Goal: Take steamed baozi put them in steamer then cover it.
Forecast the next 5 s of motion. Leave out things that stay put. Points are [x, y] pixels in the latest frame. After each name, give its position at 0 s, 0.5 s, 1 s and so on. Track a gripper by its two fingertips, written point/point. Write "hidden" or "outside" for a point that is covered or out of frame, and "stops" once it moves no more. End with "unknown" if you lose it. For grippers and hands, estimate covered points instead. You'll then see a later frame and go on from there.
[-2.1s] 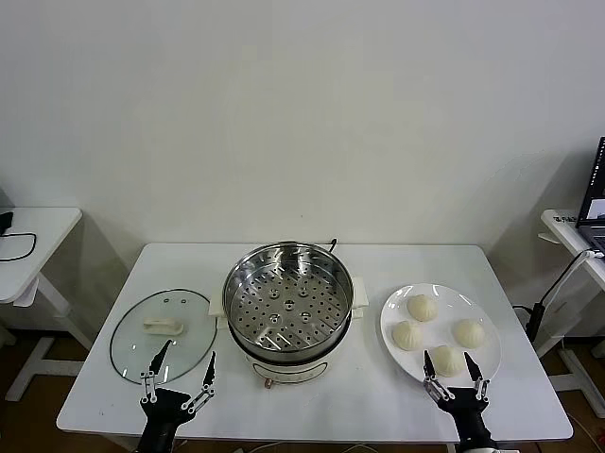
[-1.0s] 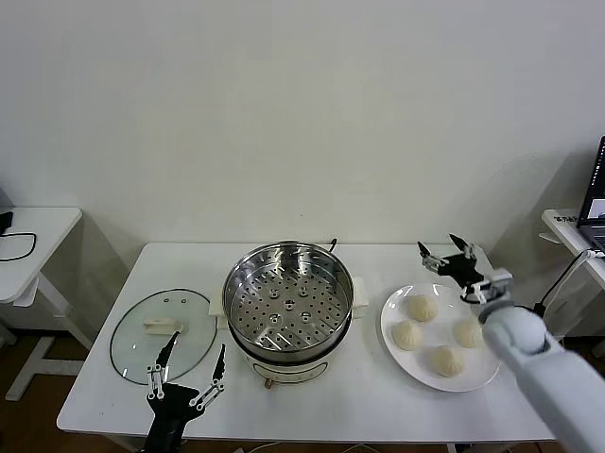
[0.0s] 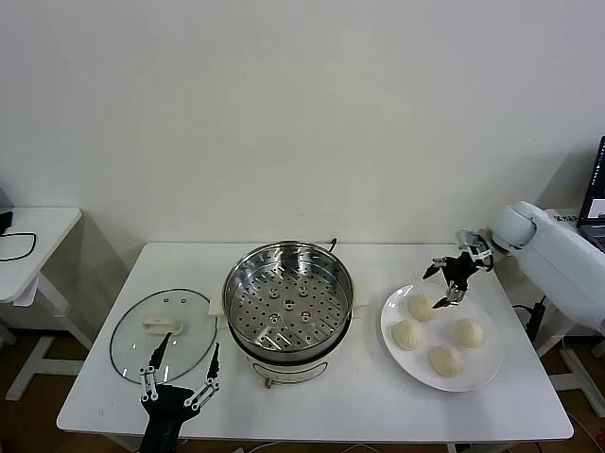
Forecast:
white baozi: [422, 308] [421, 307] [421, 307] [420, 305] [402, 280] [353, 248] [314, 250] [305, 260] [296, 270] [290, 276] [290, 276]
robot's left gripper: [169, 337]/[219, 347] [167, 337]/[217, 347] [164, 336]/[214, 345] [162, 335]/[211, 343] [161, 331]/[212, 340] [161, 331]/[212, 340] [158, 331]/[210, 340] [156, 331]/[208, 339] [154, 330]/[206, 338] [153, 327]/[205, 335] [157, 325]/[209, 334]
robot's right gripper: [428, 281]/[439, 311] [423, 290]/[436, 318] [419, 294]/[431, 322] [417, 293]/[428, 317] [388, 256]/[405, 278] [318, 235]/[345, 248] [286, 263]/[315, 268] [278, 274]/[307, 276] [275, 276]/[309, 279] [291, 254]/[326, 265] [365, 239]/[389, 266]

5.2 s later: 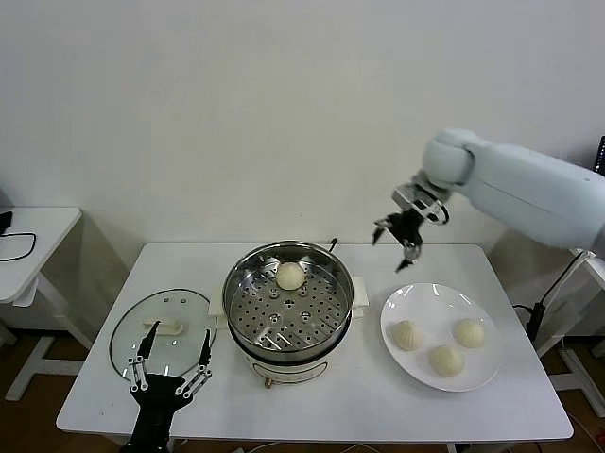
white baozi: [407, 335] [407, 335] [407, 335] [406, 332] [403, 321] [362, 272] [301, 275] [269, 292] [260, 301] stops
robot's left gripper: [158, 325]/[210, 334] [156, 327]/[208, 335] [154, 328]/[206, 335] [153, 328]/[205, 335] [152, 324]/[204, 331] [154, 320]/[206, 328] [152, 317]/[204, 324] [149, 317]/[201, 323] stops
robot's right gripper: [389, 259]/[409, 288] [406, 304]/[421, 335] [402, 316]/[415, 347] [401, 321]/[412, 348] [396, 301]/[407, 326] [345, 252]/[358, 277] [284, 270]/[297, 296] [259, 284]/[271, 310] [256, 291]/[267, 318] [254, 290]/[269, 322] [290, 261]/[309, 295]

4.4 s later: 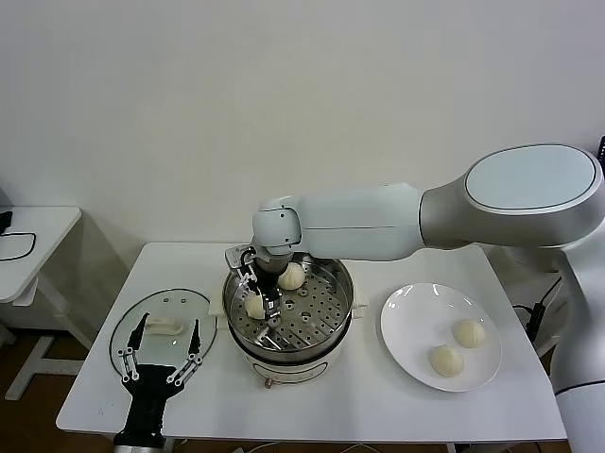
white baozi: [447, 360] [447, 360] [447, 360] [447, 360] [447, 360] [446, 360] [435, 343] [390, 296] [320, 281] [302, 314] [297, 328]
robot's right gripper: [253, 291]/[268, 323] [274, 272]/[292, 305] [383, 252]/[406, 284] [432, 305]/[456, 335] [437, 337]/[462, 368] [439, 347]/[462, 375] [432, 338]/[451, 362] [366, 263]/[390, 283] [296, 287]/[329, 293] [285, 323]/[317, 319] [278, 337]/[315, 328]

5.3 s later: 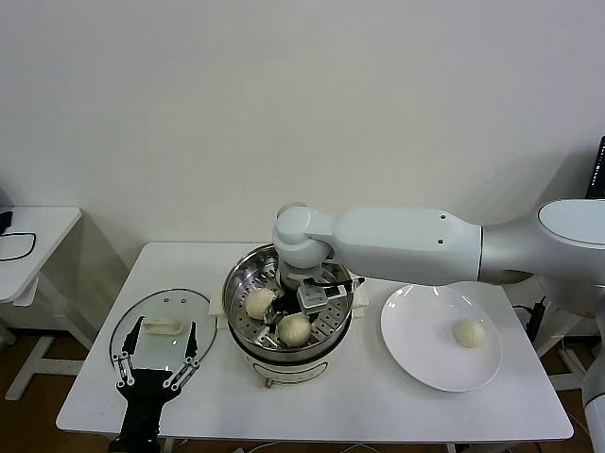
white baozi: [469, 333] [469, 333] [469, 333] [469, 333] [469, 333] [468, 333] [464, 326] [438, 299] [367, 279] [321, 280] [317, 288]
robot's right gripper: [274, 333]/[312, 324] [305, 265]/[345, 271] [406, 243]/[430, 273] [453, 289]/[468, 321] [461, 307]/[473, 339] [463, 315]/[474, 345] [462, 317]/[471, 340] [426, 276]/[437, 299] [348, 258]/[361, 282] [314, 271]/[327, 295] [310, 279]/[323, 302]

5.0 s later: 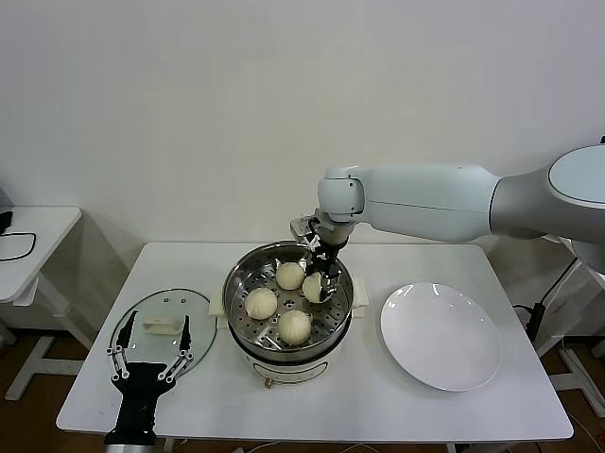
robot's left gripper: [135, 315]/[189, 320] [134, 314]/[188, 319] [132, 307]/[186, 312] [118, 287]/[175, 293] [120, 284]/[174, 291] [125, 291]/[175, 301] [133, 311]/[163, 329] [152, 318]/[165, 338] [156, 312]/[164, 331] [156, 303]/[163, 322] [161, 299]/[167, 318]
robot's right gripper: [310, 279]/[323, 302] [309, 279]/[326, 309] [285, 256]/[299, 290] [309, 138]/[283, 172] [420, 200]/[383, 206] [464, 272]/[426, 271] [469, 296]/[430, 294] [466, 306]/[428, 304] [463, 311]/[425, 309] stops

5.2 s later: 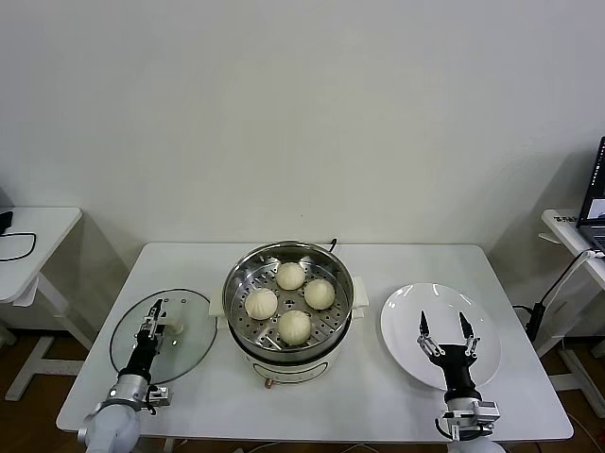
glass lid with cream handle: [164, 336] [157, 333] [138, 304] [171, 269] [246, 277] [275, 286] [288, 293] stops
robot's left gripper: [161, 300]/[166, 315] [163, 306]/[164, 310] [132, 278]/[134, 281] [148, 230]/[151, 233] [240, 238]/[242, 242] [277, 252]/[278, 256] [290, 257]/[291, 261] [291, 261]/[292, 265] [291, 262]/[291, 266] [289, 257]/[292, 274] [282, 263]/[290, 290]

